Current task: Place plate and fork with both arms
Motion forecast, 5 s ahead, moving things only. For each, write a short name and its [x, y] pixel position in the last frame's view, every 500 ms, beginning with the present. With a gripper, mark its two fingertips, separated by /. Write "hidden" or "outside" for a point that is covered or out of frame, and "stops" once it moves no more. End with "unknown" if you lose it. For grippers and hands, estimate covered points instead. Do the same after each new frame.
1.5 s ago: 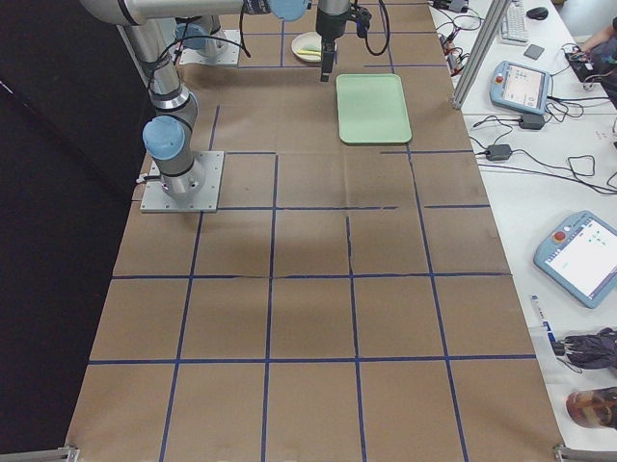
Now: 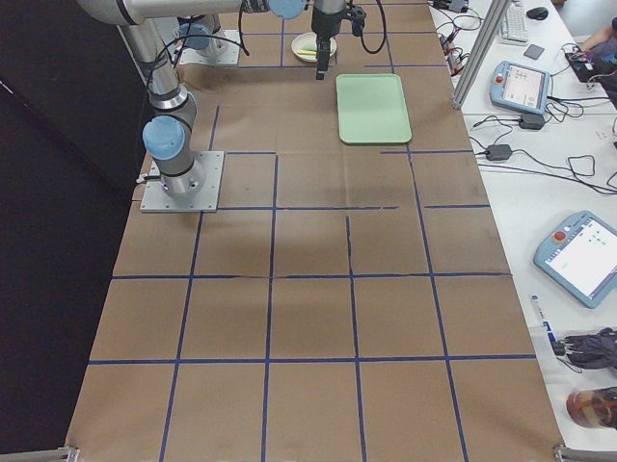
round white plate: [313, 47] [313, 47] [313, 47] [313, 47] [313, 47] [313, 47] [313, 47] [315, 48] [317, 49] [321, 51] [329, 56]
yellow plastic fork: [313, 53] [313, 53] [313, 53] [313, 53] [313, 53] [313, 53] [313, 53] [315, 54] [317, 55] [321, 57] [329, 62]
pale green spoon: [316, 48] [316, 48] [316, 48] [316, 48] [316, 48] [316, 48] [316, 48] [318, 49] [321, 50] [325, 52] [333, 57]
robot's left gripper: outside/[305, 9] outside/[306, 5] [309, 8]/[307, 18] [307, 18]/[307, 27] [313, 27]/[313, 35] [315, 30]/[315, 37] [315, 33]/[315, 37] [315, 35]/[315, 37] [315, 36]/[315, 37] [319, 38]/[319, 38] [325, 43]/[325, 43]

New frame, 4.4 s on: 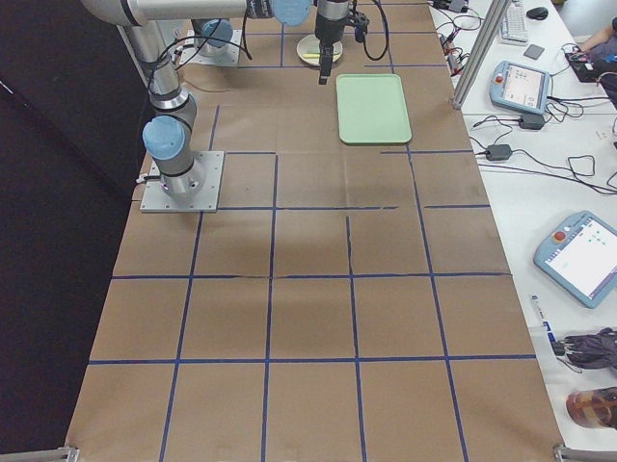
round white plate: [319, 50] [327, 55] [336, 61] [348, 74] [360, 88] [367, 95] [372, 98] stops
yellow plastic fork: [319, 56] [327, 61] [336, 67] [348, 81] [360, 96] [367, 103] [371, 105] stops
pale green spoon: [323, 51] [331, 56] [339, 62] [352, 76] [364, 90] [371, 97] [376, 100] stops
robot's left gripper: [318, 37]/[318, 37] [323, 41]/[323, 42] [336, 50]/[336, 50] [349, 67]/[349, 67] [360, 78]/[360, 78] [369, 80]/[369, 80] [372, 83]/[372, 83] [371, 83]/[371, 85] [363, 60]/[362, 67] [336, 15]/[333, 26] outside/[301, 4]

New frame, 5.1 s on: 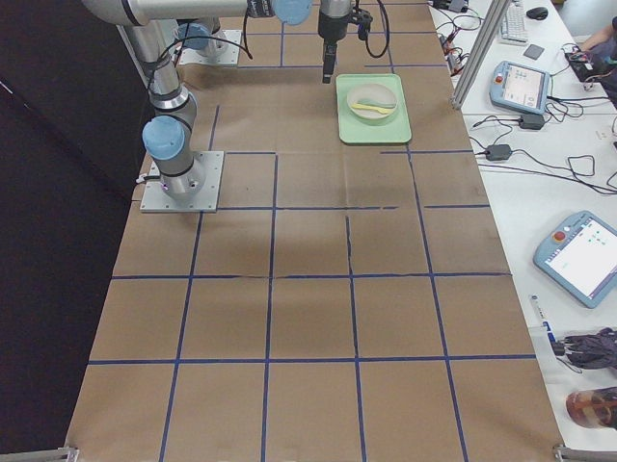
robot's left gripper: outside/[298, 2] outside outside outside outside outside outside outside stops
robot's right gripper: [327, 64]/[326, 82] [341, 63]/[339, 81] [358, 57]/[358, 73] [365, 66]/[366, 82] [373, 82]/[373, 97] [376, 91]/[376, 104] [376, 97]/[377, 107] [374, 101]/[374, 109] [373, 103]/[373, 112] stops

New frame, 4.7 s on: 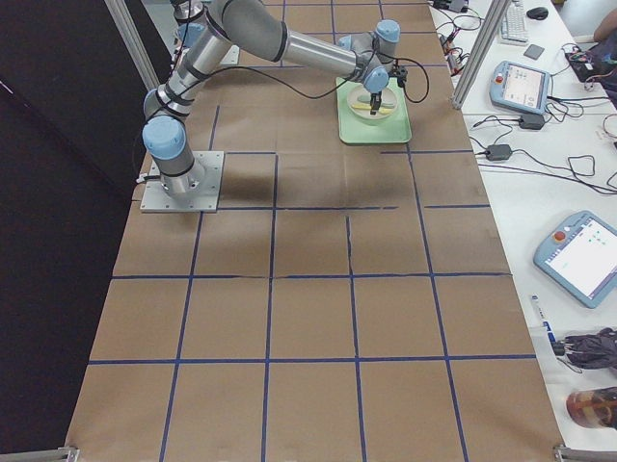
yellow plastic fork: [372, 109] [373, 108] [374, 107] [375, 106] [373, 109] [372, 112] [372, 117] [372, 124] [373, 131] stops
robot's right gripper: [371, 106]/[372, 114] [372, 107]/[372, 114] [372, 109]/[372, 113] [375, 105]/[374, 107] [377, 92]/[377, 95] [374, 101]/[375, 103] [371, 121]/[372, 123] [372, 131]/[373, 134] [374, 129]/[374, 135] [373, 110]/[375, 126] [356, 89]/[358, 107]

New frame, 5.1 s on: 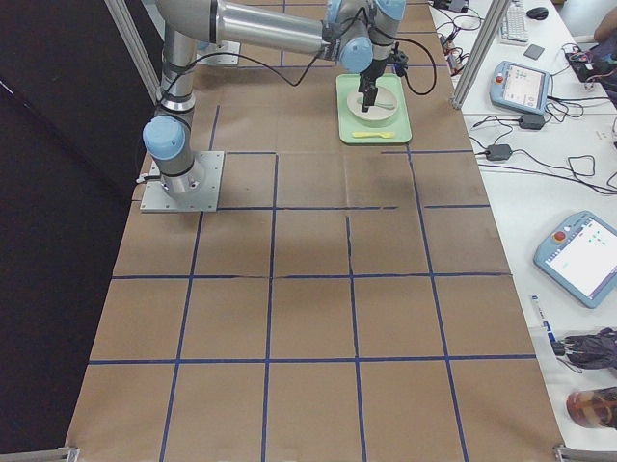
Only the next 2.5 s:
robot's right gripper: [352, 87]/[355, 105] [326, 73]/[327, 91] [321, 70]/[321, 89] stops

